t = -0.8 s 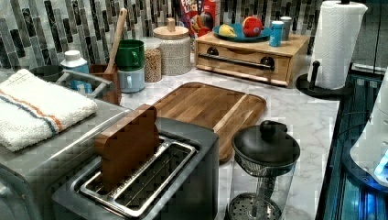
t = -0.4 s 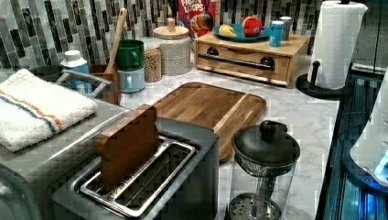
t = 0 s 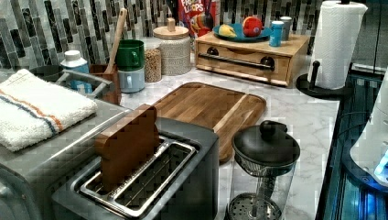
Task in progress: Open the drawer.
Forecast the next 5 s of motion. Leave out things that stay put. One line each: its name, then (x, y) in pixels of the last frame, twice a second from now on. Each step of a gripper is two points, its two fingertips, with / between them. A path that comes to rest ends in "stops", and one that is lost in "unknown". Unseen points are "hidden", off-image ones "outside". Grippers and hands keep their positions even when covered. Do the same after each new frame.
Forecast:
wooden drawer with black handle: (249, 57) (249, 57) (249, 57) (249, 57) (249, 57) (249, 57) (249, 57) (249, 57) (249, 57) (247, 59) (237, 66)
robot gripper: (175, 19)/(207, 15) (195, 34)/(213, 25) (213, 43)/(225, 32) (222, 45)/(233, 34) (224, 47)/(235, 36) (225, 59)/(236, 48) (225, 70)/(236, 60) (230, 76)/(241, 64) (229, 77)/(241, 64) (223, 78)/(238, 66) (208, 90)/(222, 76)

